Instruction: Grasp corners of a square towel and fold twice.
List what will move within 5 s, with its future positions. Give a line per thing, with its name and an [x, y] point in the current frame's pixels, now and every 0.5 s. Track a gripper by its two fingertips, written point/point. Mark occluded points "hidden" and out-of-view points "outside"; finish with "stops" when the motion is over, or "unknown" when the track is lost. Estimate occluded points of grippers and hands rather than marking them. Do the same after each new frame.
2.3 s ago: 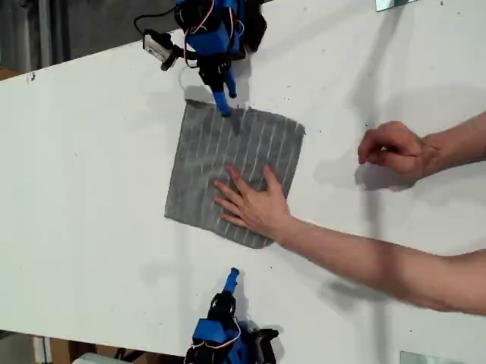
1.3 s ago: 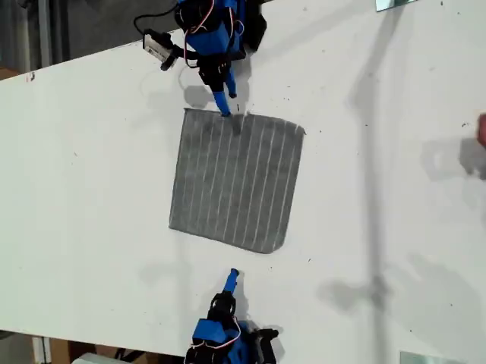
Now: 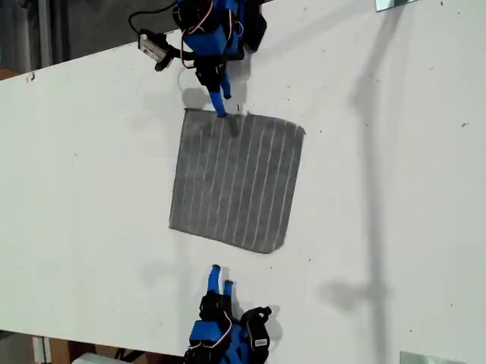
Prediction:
gray striped towel: [235, 180] [235, 180] [235, 180] [235, 180] [235, 179] [235, 178] [236, 176] [236, 175] [238, 175] [240, 175] [224, 178]
robot's left gripper: [228, 280]/[221, 269] [221, 275]/[217, 268] [221, 275]/[217, 268] [222, 275]/[219, 268] [223, 275]/[219, 267] [223, 275]/[219, 267] [227, 277]/[224, 269] [260, 259]/[264, 247] [279, 240]/[285, 227] [290, 228]/[290, 227] [268, 231]/[268, 231]
robot's right gripper: [227, 96]/[231, 81] [219, 109]/[224, 89] [274, 110]/[269, 83] [283, 134]/[275, 110] [278, 120]/[269, 92] [283, 114]/[276, 86] [289, 123]/[289, 122] [288, 123]/[288, 123] [288, 124]/[288, 124] [288, 127]/[288, 127] [260, 131]/[259, 131]

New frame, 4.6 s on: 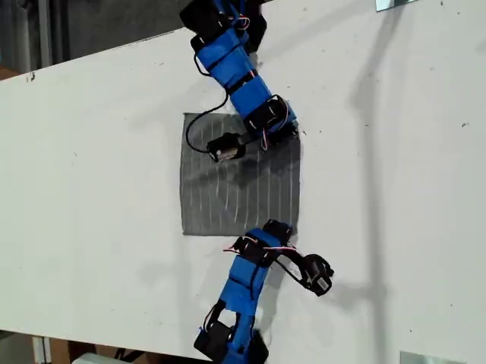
gray striped towel: [240, 175] [220, 179] [200, 182] [197, 181] [195, 180] [202, 181] [205, 181] [207, 182] [207, 164] [205, 155] [200, 174]
robot's left gripper: [291, 226]/[291, 226] [253, 232]/[254, 232] [180, 237]/[180, 236] [171, 236]/[171, 235] [179, 236]/[179, 236] [203, 234]/[204, 234] [209, 241]/[211, 237] [192, 247]/[196, 229] [196, 280]/[196, 262] [198, 286]/[197, 268] [201, 286]/[200, 268]
robot's right gripper: [288, 130]/[288, 129] [246, 131]/[246, 130] [180, 131]/[180, 131] [177, 130]/[177, 130] [183, 128]/[183, 127] [204, 127]/[204, 127] [212, 124]/[210, 109] [198, 110]/[197, 82] [209, 106]/[207, 87] [202, 94]/[203, 93] [174, 162]/[174, 162]

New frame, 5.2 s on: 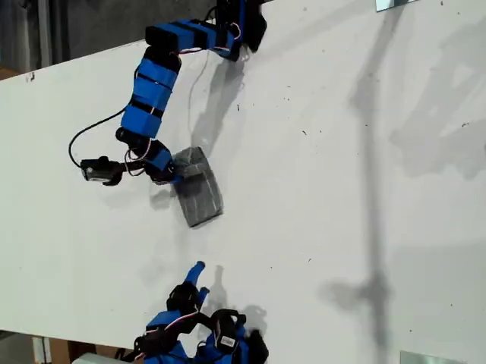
gray striped towel: [197, 187] [195, 171] [193, 156] [191, 141] [190, 143] [189, 146] [187, 159] [191, 167] stops
robot's left gripper: [203, 285]/[202, 268] [203, 280]/[202, 263] [202, 263]/[202, 247] [204, 260]/[205, 243] [198, 289]/[191, 277] [217, 289]/[209, 281] [218, 289]/[210, 281] [219, 289]/[211, 281] [221, 288]/[215, 279] [221, 283]/[216, 274] [225, 282]/[219, 273]
robot's right gripper: [174, 180]/[174, 180] [177, 195]/[176, 195] [168, 126]/[168, 125] [175, 94]/[176, 94] [177, 98]/[178, 98] [180, 95]/[180, 94] [165, 154]/[165, 154] [168, 175]/[168, 156] [173, 143]/[175, 120] [201, 123]/[207, 104] [220, 106]/[230, 85]

